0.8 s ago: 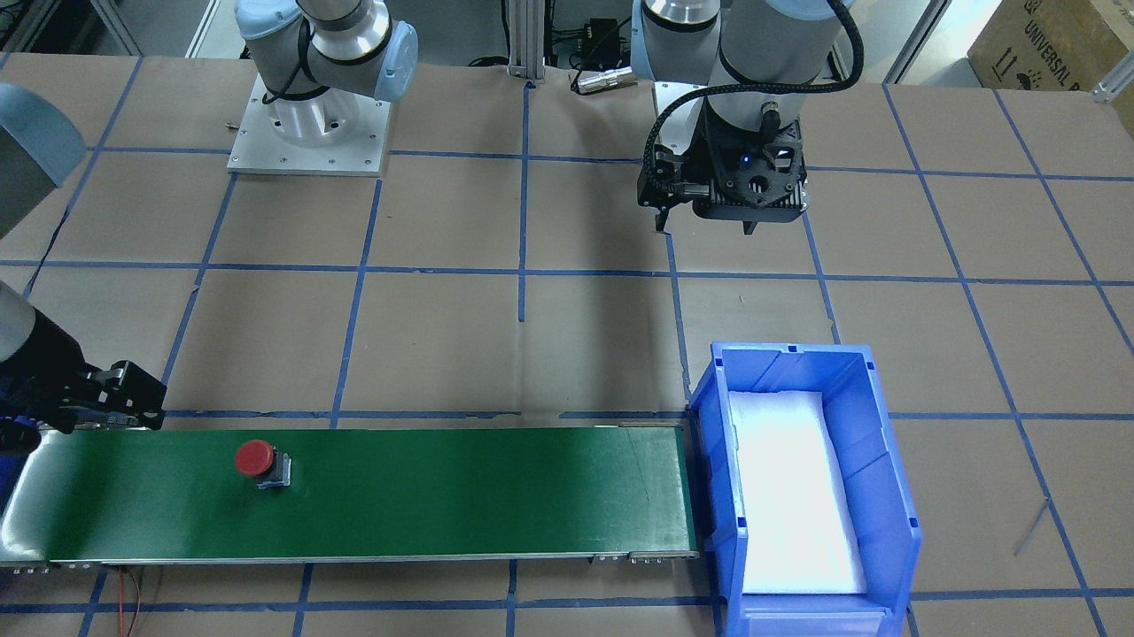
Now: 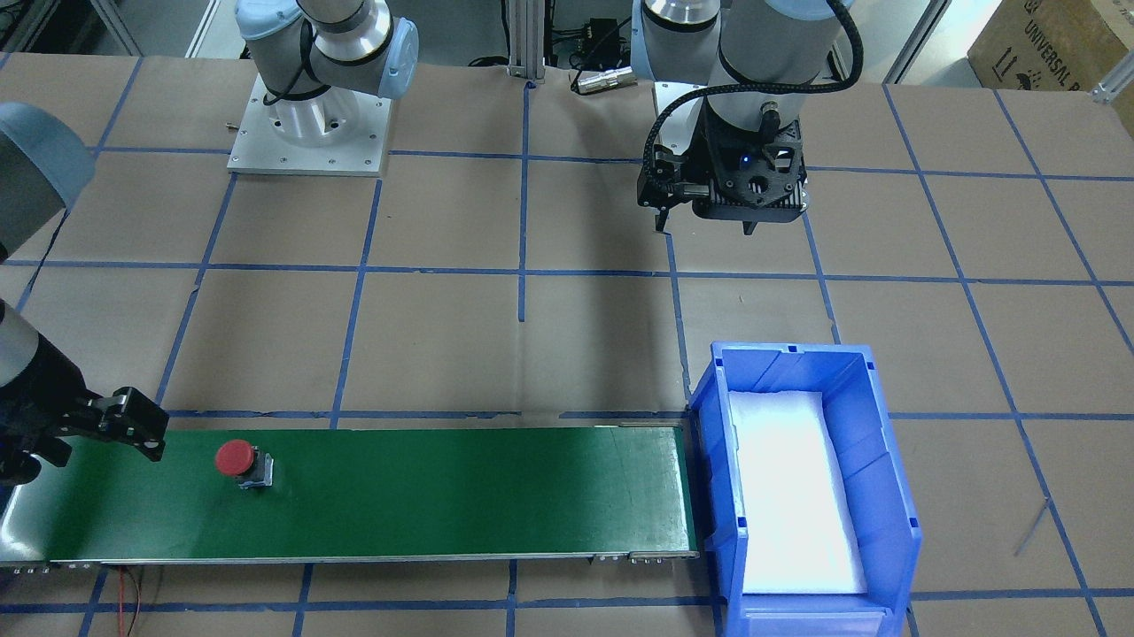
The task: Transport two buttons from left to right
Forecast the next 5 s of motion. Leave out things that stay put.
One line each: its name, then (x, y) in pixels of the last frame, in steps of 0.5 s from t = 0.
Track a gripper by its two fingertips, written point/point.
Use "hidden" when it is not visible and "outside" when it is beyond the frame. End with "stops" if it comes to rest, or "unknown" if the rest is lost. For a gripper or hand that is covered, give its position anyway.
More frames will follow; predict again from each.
red push button: (244, 464) (229, 464) (218, 464) (204, 465) (191, 467) (172, 469) hidden hidden hidden hidden hidden
robot's right gripper: (164, 455)/(77, 460) (182, 456)/(96, 462) (215, 452)/(130, 460) (233, 459)/(152, 468) (228, 465)/(154, 473) (204, 471)/(175, 473) (83, 475)/(51, 477) outside outside outside outside

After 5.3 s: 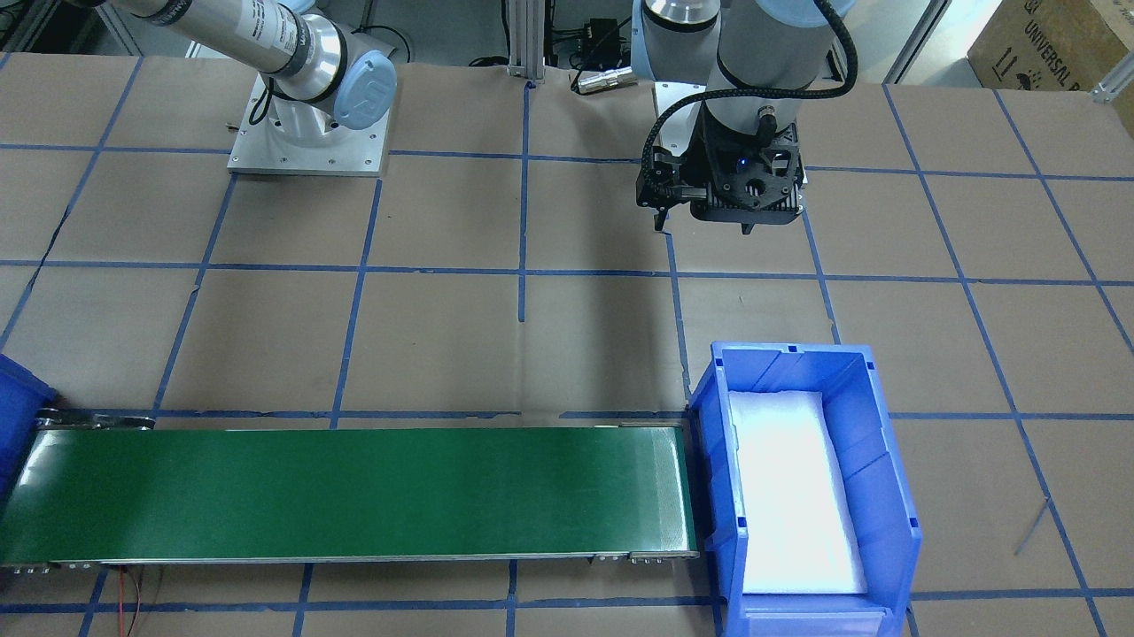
robot's left gripper: (741, 229)/(662, 225) (741, 229)/(663, 225) (741, 228)/(663, 224) (741, 227)/(663, 224) (741, 226)/(663, 222) (744, 223)/(664, 219) (744, 222)/(665, 218) (746, 222)/(666, 219) (761, 232)/(678, 228) (757, 242)/(675, 236) (765, 243)/(681, 239)
robot's right gripper: outside outside outside outside outside (100, 220)/(2, 214) (326, 222)/(231, 236) (316, 236)/(220, 240) (302, 243)/(206, 240) stops

